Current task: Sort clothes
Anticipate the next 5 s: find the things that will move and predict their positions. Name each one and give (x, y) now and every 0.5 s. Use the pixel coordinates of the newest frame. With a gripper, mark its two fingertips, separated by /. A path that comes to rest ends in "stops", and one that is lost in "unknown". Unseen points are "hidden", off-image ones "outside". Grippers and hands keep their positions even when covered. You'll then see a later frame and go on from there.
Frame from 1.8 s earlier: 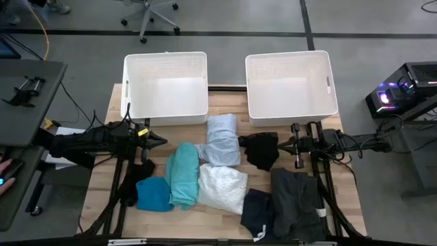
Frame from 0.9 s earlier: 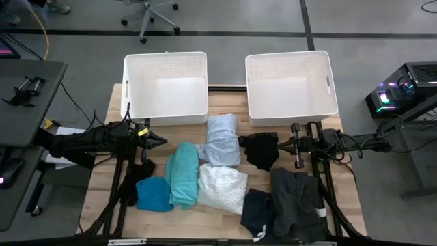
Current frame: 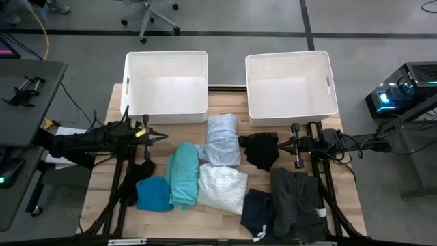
turquoise garment: (182, 175) (182, 175) (182, 175) (182, 175) (183, 175) (184, 175) (186, 174) (188, 174) (188, 166) (165, 74) (173, 85)
robot's left gripper: (168, 136)/(168, 136) (166, 136)/(166, 136) (151, 112)/(150, 112) (183, 131)/(183, 131) (197, 156)/(197, 156) (189, 172)/(189, 173) (173, 171)/(183, 172) (180, 169)/(189, 170) (187, 162)/(188, 162) (162, 74)/(164, 74) (165, 82)/(167, 83)

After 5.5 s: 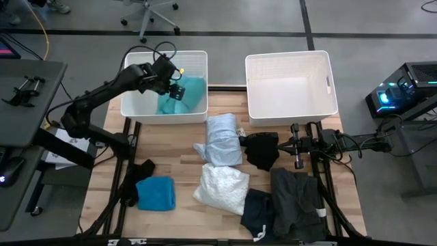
robot's left gripper: (168, 89)/(177, 92) (177, 81)/(184, 84) (193, 82)/(198, 88) (194, 85)/(199, 90) (194, 86)/(199, 91) (196, 91)/(200, 98) (194, 95)/(198, 102) (194, 93)/(198, 100) (194, 94)/(198, 100) (194, 94)/(198, 101) (196, 99)/(199, 106)
robot's right gripper: (276, 147)/(276, 147) (276, 147)/(276, 147) (275, 146)/(275, 146) (280, 146)/(280, 146) (284, 144)/(284, 144) (267, 153)/(267, 153) (256, 161)/(256, 161) (260, 166)/(262, 162) (263, 162)/(268, 153) (262, 158)/(266, 153) (260, 168)/(261, 167)

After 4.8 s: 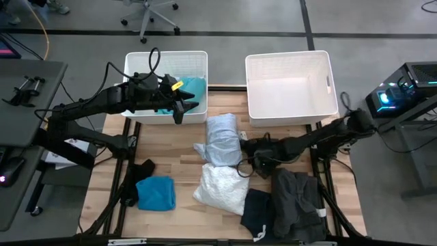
black garment: (260, 152) (254, 156) (265, 117) (283, 90) (282, 100) (280, 104) stops
white garment: (223, 188) (223, 188) (223, 188) (223, 188) (223, 188) (223, 188) (223, 188) (223, 188) (222, 188) (224, 187) (227, 179)
robot's left gripper: (195, 97)/(199, 104) (198, 98)/(201, 106) (199, 98)/(201, 106) (199, 100)/(202, 107) (199, 100)/(202, 107) (199, 100)/(202, 108) (200, 102)/(203, 109) (197, 111)/(200, 119) (192, 122)/(193, 131) (192, 126)/(194, 134) (192, 125)/(193, 135)
robot's right gripper: (264, 164)/(265, 163) (254, 158)/(254, 158) (267, 102)/(267, 102) (290, 66)/(291, 65) (284, 92)/(290, 89) (276, 89)/(284, 85) (247, 144)/(249, 135) (228, 189)/(226, 176) (220, 194)/(223, 178) (227, 190)/(229, 183) (232, 175)/(232, 174)

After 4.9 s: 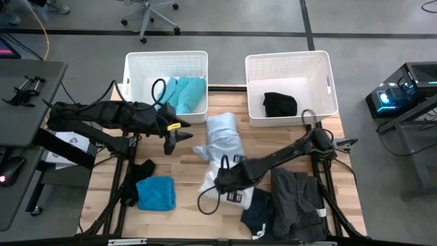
white garment: (227, 184) (227, 162) (227, 161) (230, 171) (226, 175) (206, 157) (172, 86) (160, 78) (165, 92) stops
robot's left gripper: (190, 126)/(192, 135) (197, 130)/(196, 142) (224, 143)/(222, 160) (231, 161)/(226, 176) (226, 174)/(225, 176) (209, 155)/(208, 157) (163, 66)/(165, 68) (160, 81)/(163, 83) (158, 75)/(167, 81) (156, 80)/(166, 85) (176, 103)/(182, 109)
robot's right gripper: (232, 180)/(232, 178) (232, 160)/(233, 159) (228, 154)/(228, 153) (227, 161)/(228, 160) (223, 160)/(225, 157) (219, 134)/(224, 126) (233, 119)/(240, 110) (225, 130)/(232, 121) (226, 137)/(232, 128) (219, 147)/(225, 136) (212, 147)/(218, 138)

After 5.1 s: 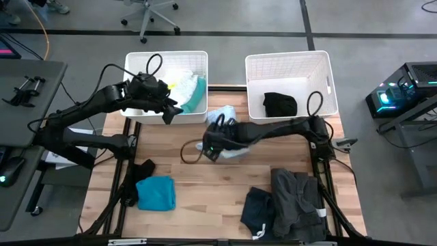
light blue shirt: (223, 134) (224, 140) (223, 155) (219, 163) (214, 161) (211, 167) (206, 148) (184, 110) (152, 93) (156, 95) (157, 95)
robot's left gripper: (177, 104)/(182, 111) (179, 107)/(184, 114) (181, 112)/(185, 119) (196, 126)/(193, 138) (222, 149)/(218, 161) (222, 166)/(219, 172) (212, 162)/(212, 163) (170, 69)/(171, 70) (163, 82)/(165, 83) (166, 81)/(173, 86) (172, 87)/(179, 92)
robot's right gripper: (211, 144)/(218, 134) (220, 150)/(226, 143) (225, 172)/(225, 171) (226, 163)/(226, 162) (219, 156)/(219, 155) (219, 157)/(220, 157) (223, 155)/(229, 147) (248, 124)/(258, 116) (240, 137)/(248, 128) (240, 144)/(248, 135) (241, 142)/(249, 133)

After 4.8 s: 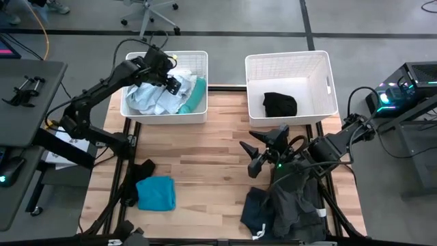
black garment: (280, 105) (280, 105) (280, 105) (280, 105) (280, 105) (280, 105) (280, 105) (280, 105) (280, 106) (274, 116) (273, 117)
dark grey trousers: (298, 205) (298, 205) (298, 205) (298, 205) (297, 205) (290, 200) (279, 134) (281, 66) (294, 84) (280, 107) (278, 108)
white plastic basket: (291, 88) (291, 88) (291, 88) (291, 88) (291, 88) (291, 88) (291, 88) (291, 88) (290, 90) (287, 100) (286, 101)
robot's left gripper: (169, 79)/(176, 84) (176, 94)/(182, 98) (174, 83)/(180, 88) (176, 88)/(181, 94) (184, 94)/(189, 100) (188, 99)/(192, 106) (190, 99)/(194, 105) (193, 108)/(196, 115) (193, 112)/(196, 119) (193, 115)/(197, 123) (193, 116)/(196, 123)
robot's right gripper: (241, 142)/(249, 133) (240, 141)/(248, 132) (238, 157)/(245, 149) (271, 196)/(284, 190) (276, 204)/(288, 204) (280, 196)/(281, 196) (254, 149)/(255, 149) (281, 66)/(281, 66) (290, 85)/(290, 85) (277, 115)/(280, 114) (277, 89)/(286, 87)

